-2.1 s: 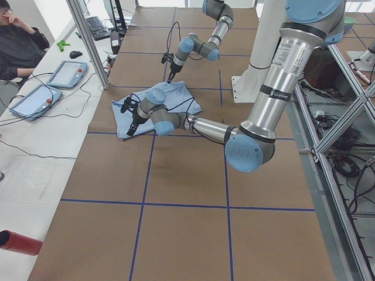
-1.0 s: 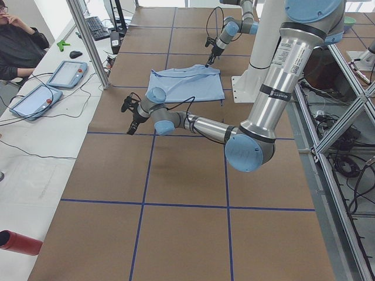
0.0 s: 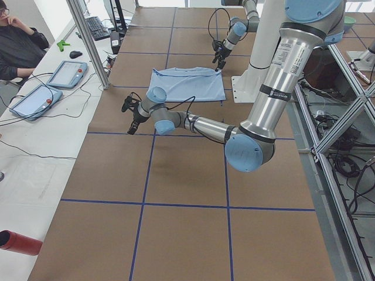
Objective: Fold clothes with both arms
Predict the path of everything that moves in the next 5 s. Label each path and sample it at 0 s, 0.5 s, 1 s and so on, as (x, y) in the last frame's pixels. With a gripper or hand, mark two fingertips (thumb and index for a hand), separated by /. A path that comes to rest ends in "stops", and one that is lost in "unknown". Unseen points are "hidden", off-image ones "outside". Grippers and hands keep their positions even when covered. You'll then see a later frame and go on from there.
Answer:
robot's right gripper: (215, 71)/(213, 64) (220, 73)/(216, 66) (219, 73)/(217, 70) (220, 73)/(218, 70) (220, 73)/(219, 71) (221, 73)/(219, 71) (221, 73)/(219, 71) (218, 71)/(218, 71) (216, 66)/(216, 66) (221, 66)/(221, 66) (223, 67)/(223, 65)

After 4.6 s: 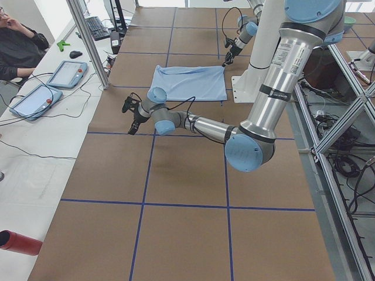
robot's left gripper: (130, 133)/(135, 120) (130, 132)/(135, 119) (134, 129)/(139, 116) (137, 127)/(141, 114) (137, 127)/(141, 114) (137, 127)/(141, 114) (137, 127)/(141, 114) (140, 122)/(144, 109) (170, 110)/(172, 95) (194, 103)/(193, 90) (209, 101)/(207, 94)
robot's right gripper: (222, 66)/(222, 66) (222, 67)/(222, 64) (210, 68)/(209, 61) (194, 71)/(192, 62) (193, 73)/(190, 64) (192, 71)/(189, 62) (189, 67)/(186, 57) (188, 65)/(186, 57) (193, 61)/(193, 56) (199, 62)/(201, 60) (201, 63)/(203, 61)

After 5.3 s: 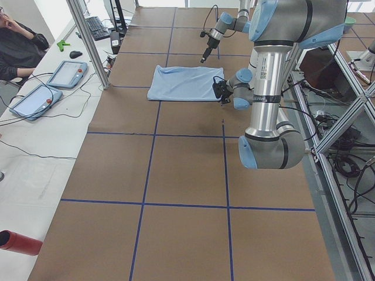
robot's left gripper: (218, 101)/(216, 93) (223, 101)/(221, 94) (224, 101)/(221, 94) (224, 99)/(222, 95) (223, 96)/(223, 96) (223, 96)/(223, 96) (223, 96)/(223, 96) (223, 96)/(223, 96) (223, 96)/(223, 96) (223, 96)/(223, 96) (223, 92)/(223, 91)
robot's right gripper: (201, 63)/(204, 61) (201, 63)/(204, 61) (202, 63)/(204, 61) (203, 64)/(205, 62) (205, 66)/(208, 64) (212, 72)/(216, 69) (214, 74)/(218, 70) (215, 75)/(219, 71) (215, 76)/(219, 73) (216, 76)/(217, 75) (216, 73)/(217, 73)

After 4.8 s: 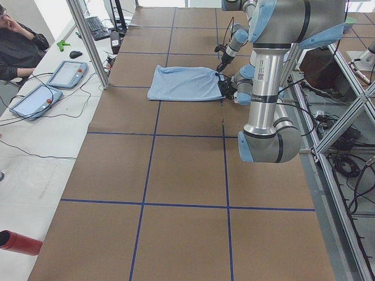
light blue shirt: (187, 84) (191, 85) (194, 86) (196, 86) (194, 88) (191, 90) stops
robot's left gripper: (223, 96)/(223, 95) (226, 83)/(226, 83) (233, 68)/(232, 68) (219, 69)/(219, 68) (200, 77)/(200, 76) (187, 85)/(187, 84) (180, 93)/(180, 93) (178, 96)/(178, 96) (177, 96)/(177, 92) (176, 97)/(177, 85) (176, 96)/(176, 85)
robot's right gripper: (216, 75)/(217, 75) (217, 68)/(217, 67) (222, 56)/(222, 56) (213, 60)/(214, 60) (200, 66)/(201, 66) (192, 72)/(192, 72) (188, 74)/(189, 74) (184, 76)/(185, 76) (181, 77)/(184, 74) (184, 79)/(187, 73) (189, 85)/(190, 76)

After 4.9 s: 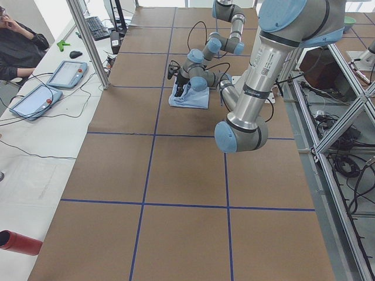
person's raised hand: (5, 22)/(1, 17) (6, 22)/(3, 18) (8, 23)/(4, 19) (10, 22)/(7, 18) (10, 22)/(8, 17) (10, 24)/(7, 20) (10, 26)/(7, 22) stops
robot's left gripper: (176, 96)/(176, 85) (176, 96)/(176, 85) (176, 96)/(176, 85) (176, 96)/(177, 85) (176, 97)/(177, 85) (180, 103)/(181, 92) (182, 107)/(182, 97) (176, 108)/(175, 97) (160, 110)/(160, 100) (157, 106)/(157, 95) (157, 105)/(158, 94)
robot's right gripper: (189, 84)/(190, 76) (189, 86)/(189, 77) (182, 83)/(183, 74) (166, 72)/(167, 63) (162, 69)/(163, 61) (163, 70)/(164, 62) (163, 70)/(164, 62) (163, 70)/(164, 62) (163, 70)/(164, 62) (167, 74)/(167, 67) (174, 79)/(174, 75)

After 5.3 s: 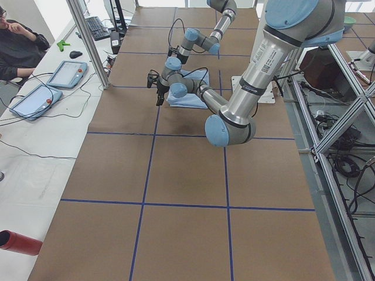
robot's left gripper: (158, 105)/(158, 94) (158, 106)/(158, 94) (158, 106)/(158, 94) (158, 106)/(158, 95) (158, 106)/(158, 94) (158, 105)/(158, 94) (158, 105)/(158, 94) (159, 104)/(159, 93) (169, 103)/(169, 92) (171, 105)/(171, 94) (169, 108)/(169, 97)
robot's right gripper: (174, 79)/(174, 76) (173, 77)/(173, 75) (174, 75)/(174, 73) (175, 76)/(176, 74) (176, 76)/(176, 75) (173, 73)/(173, 73) (170, 71)/(170, 71) (167, 70)/(167, 68) (162, 61)/(162, 55) stops

